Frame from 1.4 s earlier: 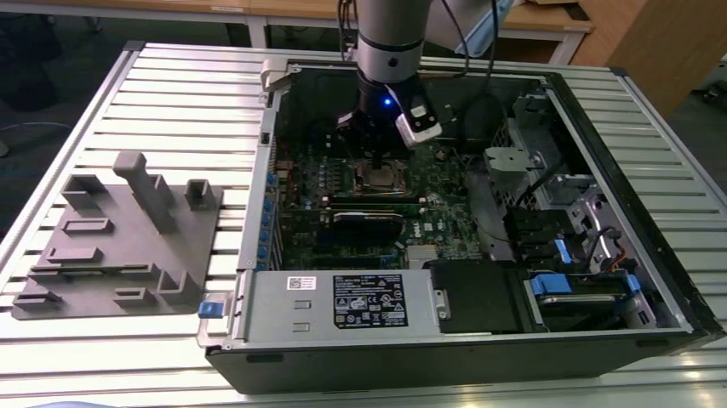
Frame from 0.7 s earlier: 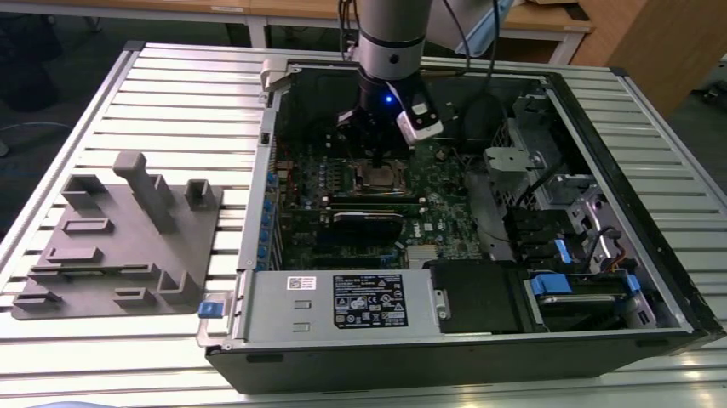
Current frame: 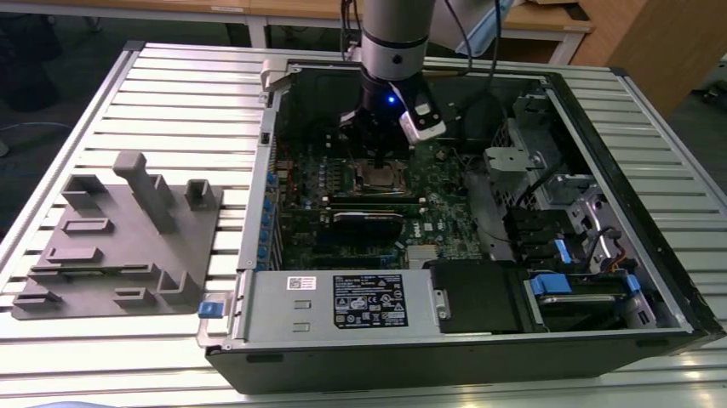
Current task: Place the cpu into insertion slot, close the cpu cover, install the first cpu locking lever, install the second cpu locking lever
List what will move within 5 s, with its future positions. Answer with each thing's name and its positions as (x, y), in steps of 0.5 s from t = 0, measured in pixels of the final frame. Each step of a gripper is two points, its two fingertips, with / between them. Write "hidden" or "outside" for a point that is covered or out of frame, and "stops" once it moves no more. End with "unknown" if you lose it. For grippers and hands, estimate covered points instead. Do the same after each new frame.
gripper: (379, 164)/(379, 164) (379, 166)/(379, 166) (380, 167)/(380, 167) (380, 167)/(380, 167) (380, 167)/(380, 167) (377, 167)/(377, 167) (372, 168)/(372, 168) (369, 168)/(368, 168) stops

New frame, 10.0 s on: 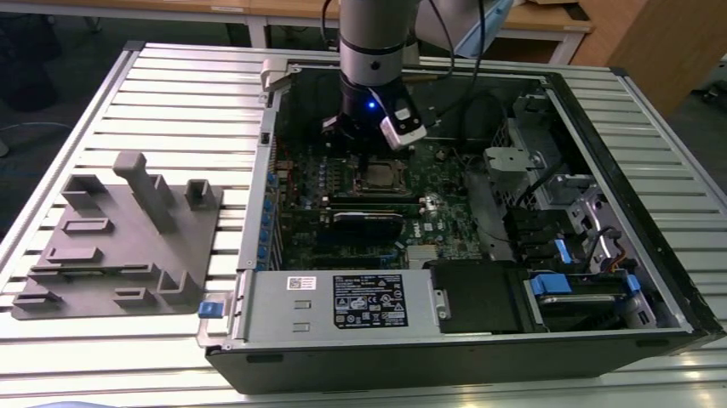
gripper: (364, 168)/(363, 168) (367, 168)/(366, 168) (375, 168)/(374, 168) (379, 168)/(379, 168) stops

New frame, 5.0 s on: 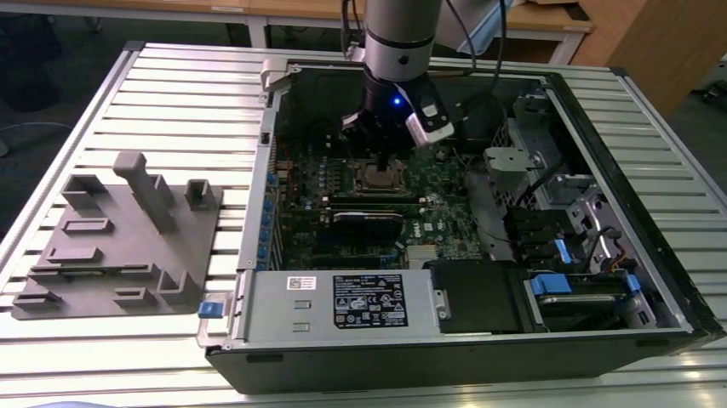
gripper: (382, 167)/(382, 167) (383, 165)/(382, 165) (383, 164)/(382, 164) (383, 164)/(382, 164) (382, 162)/(382, 162) (382, 162)/(382, 162) (381, 162)/(381, 162) (377, 162)/(376, 162) (370, 162)/(370, 162) (365, 162)/(365, 162) (364, 163)/(363, 163)

